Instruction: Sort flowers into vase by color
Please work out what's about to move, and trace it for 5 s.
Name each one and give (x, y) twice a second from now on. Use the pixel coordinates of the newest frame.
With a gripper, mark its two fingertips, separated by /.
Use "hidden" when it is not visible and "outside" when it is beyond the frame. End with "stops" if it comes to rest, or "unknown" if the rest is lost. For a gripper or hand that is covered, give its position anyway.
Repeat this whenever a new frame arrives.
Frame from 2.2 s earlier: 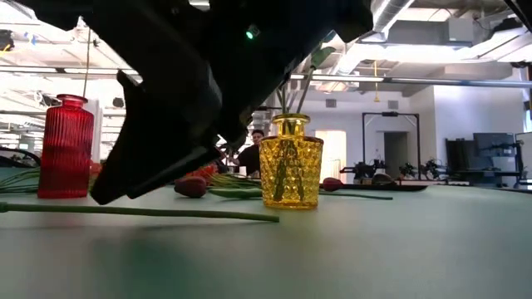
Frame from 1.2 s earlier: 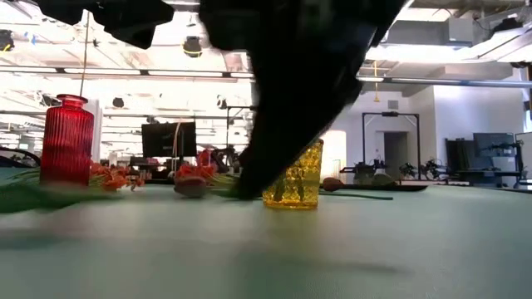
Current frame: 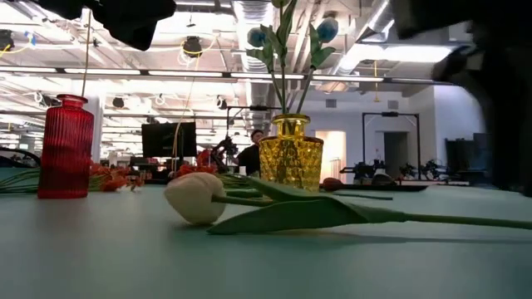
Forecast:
white tulip: (320, 209) (320, 209) (320, 210) (320, 211) (320, 211) (324, 210) (337, 174) (368, 37) (337, 37) (305, 37) (294, 48)
robot's left gripper: (170, 6)/outside (170, 6)/outside (170, 8)/outside (170, 8)/outside (170, 7)/outside (192, 2)/outside (203, 19)/outside (179, 7)/outside outside (188, 13)/outside (187, 22)/(170, 3)
robot's right gripper: (524, 193)/(495, 184) (406, 207)/(390, 194) (415, 228)/(396, 213) (412, 170)/(392, 171) (417, 219)/(398, 214) (411, 245)/(398, 237) (404, 237)/(403, 237) outside outside outside outside

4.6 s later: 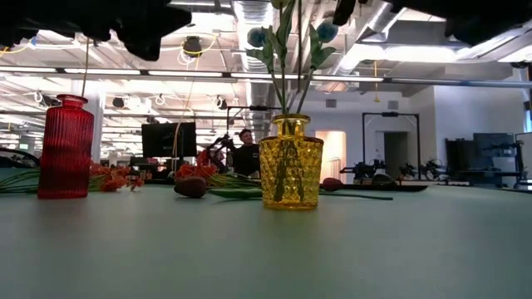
white tulip: (299, 37) (292, 50) (289, 61) (289, 69) (281, 69) (271, 68) (261, 66) (261, 66) (261, 66) (254, 66) (253, 66)
red tulip: (262, 191) (262, 191) (262, 191) (262, 191) (262, 191) (262, 191) (262, 191) (262, 191) (262, 191) (256, 191) (274, 187)
robot's left gripper: (188, 17)/outside (186, 21)/(168, 2) (184, 22)/(165, 1) (184, 22)/(165, 1) (184, 24)/(164, 4) (184, 25)/(164, 4) (184, 24)/(165, 3) (184, 25)/(165, 4) (184, 33)/(166, 15) (185, 35)/(168, 18) (184, 43)/(167, 26)
robot's right gripper: outside outside outside outside/(274, 2) (272, 12)/(273, 20) (292, 14)/(291, 30) outside/(343, 10) (375, 149)/(374, 150) (366, 173)/(366, 173) (372, 212)/(372, 208) (373, 210)/(373, 210)

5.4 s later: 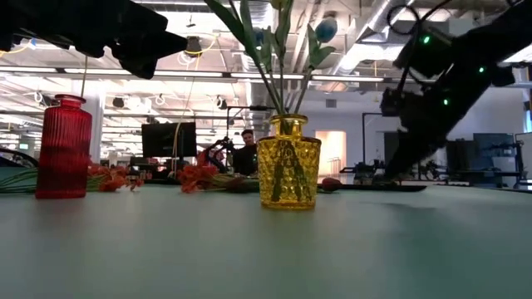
robot's left gripper: (184, 43)/(167, 26) (185, 39)/(167, 22) (186, 35)/(168, 17) outside outside outside outside outside outside outside outside
robot's right gripper: (385, 177)/(385, 177) (355, 88)/(355, 88) outside outside outside outside outside outside outside outside outside

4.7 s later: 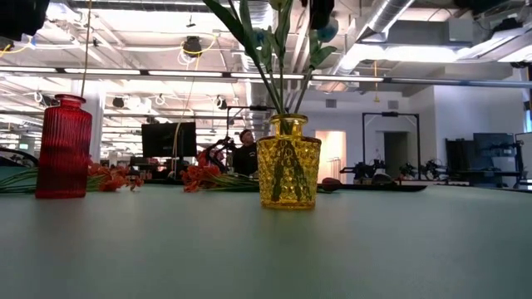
red tulip: hidden hidden (97, 29) (89, 32) (88, 47) (90, 47) (98, 63) (95, 67) stops
robot's left gripper: outside outside outside (105, 4)/(105, 4) (102, 37)/(102, 37) (99, 45)/(99, 45) (91, 55)/(86, 48) (40, 58)/(29, 41) (30, 66)/(12, 50) (56, 60)/(42, 45) (87, 51)/(77, 37)
robot's right gripper: outside outside outside outside/(281, 4) outside/(295, 20) outside/(306, 7) outside/(312, 0) outside/(315, 10) (369, 113)/(363, 117) (354, 153)/(358, 150) (311, 155)/(314, 153)

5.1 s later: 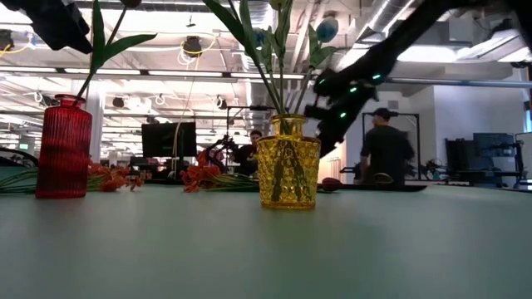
red tulip: (313, 186) (313, 186) (321, 159) (334, 76) (347, 12) hidden hidden (310, 59) (271, 53) (270, 50) (250, 53)
robot's left gripper: (90, 50)/(81, 38) (91, 50)/(81, 38) (93, 50)/(82, 39) (83, 44)/(69, 29) outside outside (66, 7)/outside (77, 27)/outside (111, 80)/(90, 18) (142, 38)/outside (149, 48)/outside
robot's right gripper: (307, 164)/(308, 163) (311, 195)/(311, 194) (323, 180)/(324, 180) (331, 82)/(331, 82) outside outside outside (329, 85)/(327, 82) (322, 85)/(320, 81) (327, 86)/(325, 83) (317, 89)/(316, 85)

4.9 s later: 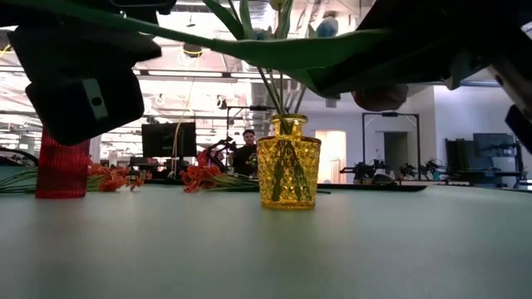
red tulip: (254, 51) (237, 61) (227, 56) (215, 65) (203, 78) (195, 87) (195, 88) (195, 85) (195, 85) (291, 7) (233, 202)
robot's left gripper: (149, 44)/outside (143, 73)/(137, 15) (151, 58)/(150, 47) (152, 57)/(151, 53) (174, 95)/(164, 30) (162, 129)/(152, 68) (163, 121)/(155, 79) (156, 100)/(156, 98) (157, 99)/(156, 98) outside outside
robot's right gripper: (321, 87)/(319, 84) (311, 87)/(309, 84) (298, 84)/(297, 80) (292, 93)/(289, 88) (265, 87)/(263, 83) (251, 92)/(249, 89) (252, 91)/(250, 87) (253, 89)/(251, 85) (259, 90)/(249, 67) (291, 50)/(283, 2) (297, 74)/(290, 42)

